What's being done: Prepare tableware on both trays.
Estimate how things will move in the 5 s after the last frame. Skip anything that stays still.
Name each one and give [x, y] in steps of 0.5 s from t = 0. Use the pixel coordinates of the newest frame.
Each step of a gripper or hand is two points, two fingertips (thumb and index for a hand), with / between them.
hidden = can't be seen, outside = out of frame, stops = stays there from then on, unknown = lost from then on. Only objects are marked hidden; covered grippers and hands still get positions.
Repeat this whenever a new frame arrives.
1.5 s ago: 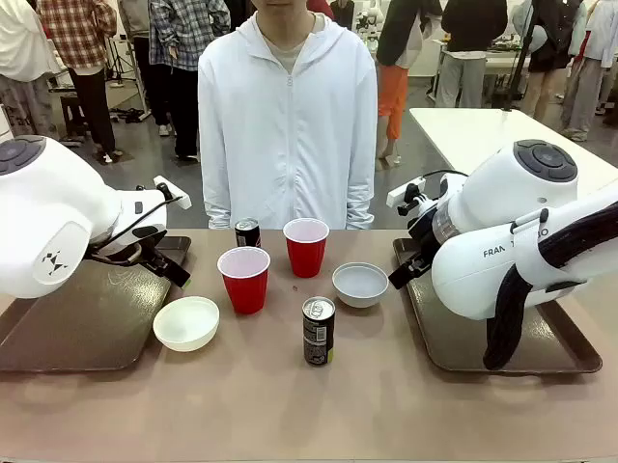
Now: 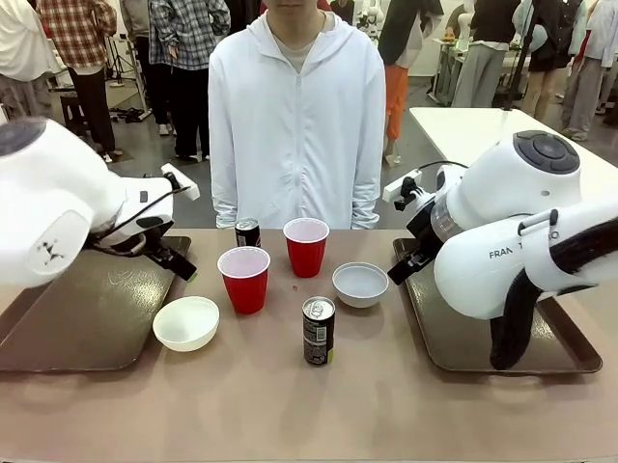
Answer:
black soda can: [249, 243] [249, 243] [249, 243] [249, 243] [249, 243] [249, 243] [249, 243] [249, 243] [249, 243] [254, 218] [264, 164]
hand on the left: outside outside outside outside outside outside outside [245, 210]/[229, 224] [259, 218]/[234, 234] [269, 215]/[254, 223] [277, 162]/[278, 168]
robot's left gripper: [205, 279]/[173, 256] [134, 268]/[97, 243] [62, 289]/[42, 283] outside outside outside outside outside outside outside outside
robot's right gripper: [425, 253]/[393, 278] [449, 248]/[414, 280] [537, 205]/[502, 206] outside outside outside outside outside stops

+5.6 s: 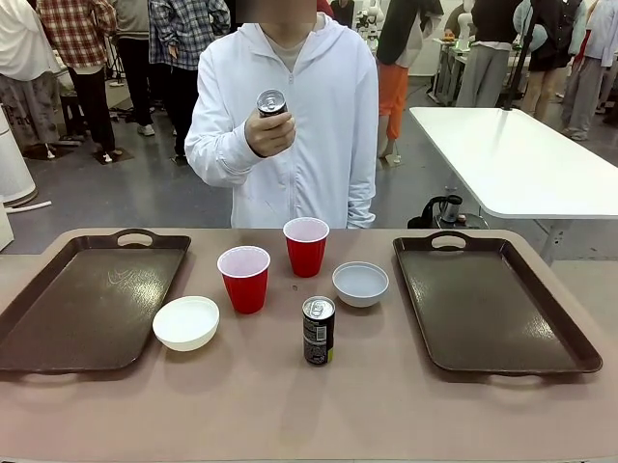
black soda can: [274, 119] [231, 149] [152, 194] [83, 234] [83, 248] stops
hand on the left: [286, 112]/[291, 115] [244, 142]/[239, 148] [166, 189]/[145, 194] [92, 234]/[63, 231] [95, 251]/[63, 247] outside outside outside outside outside outside
robot's right gripper: outside outside [515, 200]/[473, 228] [523, 201]/[480, 229] [470, 211]/[430, 231] [434, 221]/[391, 228] [433, 223]/[391, 230] [420, 264]/[379, 272] [398, 271]/[361, 278] [389, 279]/[372, 282] [384, 282]/[379, 283]

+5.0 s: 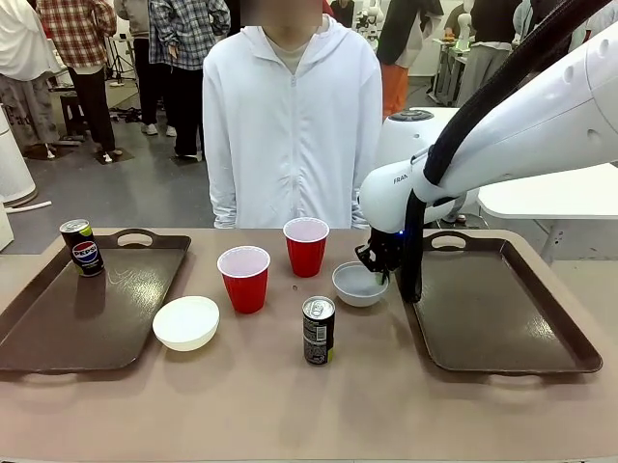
red plastic cup: [306, 247] [306, 247] [306, 247] [306, 245] [353, 236] [434, 233] [464, 249] [470, 252] stops
grey bowl: [360, 285] [375, 257] [391, 240] [410, 239] [440, 235] [469, 241] [479, 261] [479, 276] [477, 296] [475, 313] [476, 323]
hand on the right: outside outside [324, 208]/[333, 223] [304, 223]/[326, 242] [336, 225]/[368, 234] [408, 225]/[450, 230] [432, 242]/[480, 244] outside outside outside outside
robot's right gripper: [384, 282]/[379, 283] [392, 258]/[390, 259] [428, 234]/[426, 234] [432, 236]/[430, 236] [470, 229]/[469, 229] [494, 249]/[492, 250] [505, 257]/[504, 258] [504, 267]/[502, 267] [500, 294]/[499, 295] [500, 310]/[499, 310] [518, 300]/[478, 308]

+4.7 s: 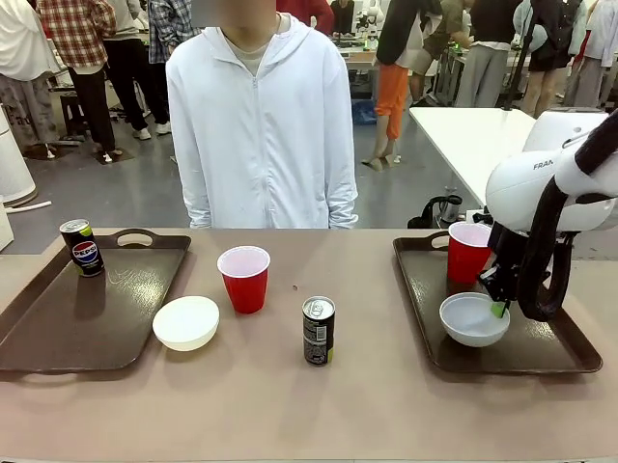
red plastic cup: [244, 279] [244, 279] [244, 279] [244, 279] [244, 279] [246, 280] [253, 257] [263, 167] [251, 124] [205, 173] [160, 223]
hand on the left: outside outside outside outside [243, 209]/[239, 219] [260, 258]/[223, 270] [269, 247]/[233, 269] [281, 172]/[261, 189] [272, 138]/[259, 148] [230, 181]/[206, 188] [188, 225]/[153, 227]
robot's left gripper: outside outside outside outside outside outside outside [88, 275]/[64, 241] [125, 266]/[87, 236] [122, 272]/[82, 245] [35, 269]/outside
robot's right gripper: [511, 311]/[486, 315] [510, 287]/[484, 292] [538, 236]/[491, 249] [541, 234]/[492, 246] [540, 235]/[492, 247] [559, 245]/[510, 248] outside/[612, 205] outside outside stops

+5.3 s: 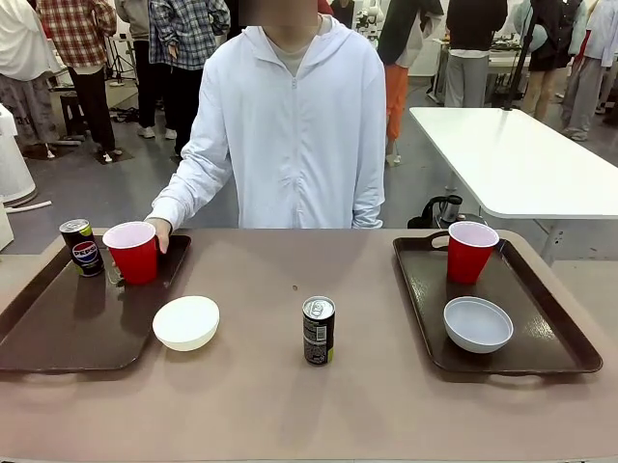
black soda can: [319, 331] [319, 331] [319, 331] [319, 331] [319, 331] [319, 331] [319, 331] [319, 327] [320, 323] [318, 290] [311, 215]
white bowl: [186, 323] [186, 323] [186, 323] [186, 323] [188, 324] [189, 324] [190, 325] [165, 308] [139, 290] [115, 283] [94, 290]
hand on the right: outside outside outside outside outside outside [335, 218]/[334, 225] [324, 253]/[332, 266] [312, 288]/[330, 307] [304, 279]/[324, 299] [300, 205]/[314, 216]
robot's left gripper: [5, 274]/outside [70, 281]/[28, 261] [168, 306]/[122, 289] [201, 336]/[159, 318] [206, 335]/[166, 318] [201, 329]/[172, 318] [191, 327]/[182, 323] [189, 319]/[187, 318] [152, 302]/[150, 301] [83, 266]/[81, 265] [50, 277]/[48, 277]

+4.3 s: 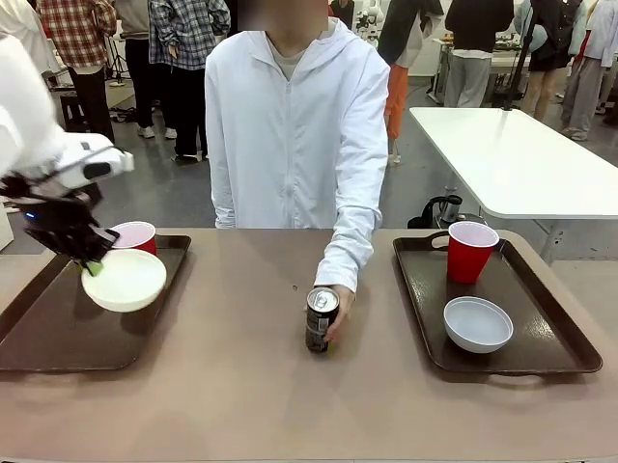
black soda can: [321, 320] [314, 245] [307, 170] [363, 194] [443, 269] stops
white bowl: [124, 280] [103, 287] [82, 295] [79, 305] [81, 320] stops
hand on the right: [305, 309]/[328, 332] [301, 234]/[318, 249] [297, 160]/[308, 167] [356, 179]/[375, 187] [426, 260]/[463, 258] [415, 254]/[451, 243] outside outside outside outside outside
robot's left gripper: [109, 276]/[107, 276] [55, 270]/[53, 270] [55, 293]/[53, 293] [76, 304]/[53, 304] [77, 307]/[57, 306] [86, 304]/[44, 301] [76, 275]/[32, 271] [72, 275]/[27, 270] [73, 276]/[29, 272] [25, 193]/[10, 225] outside

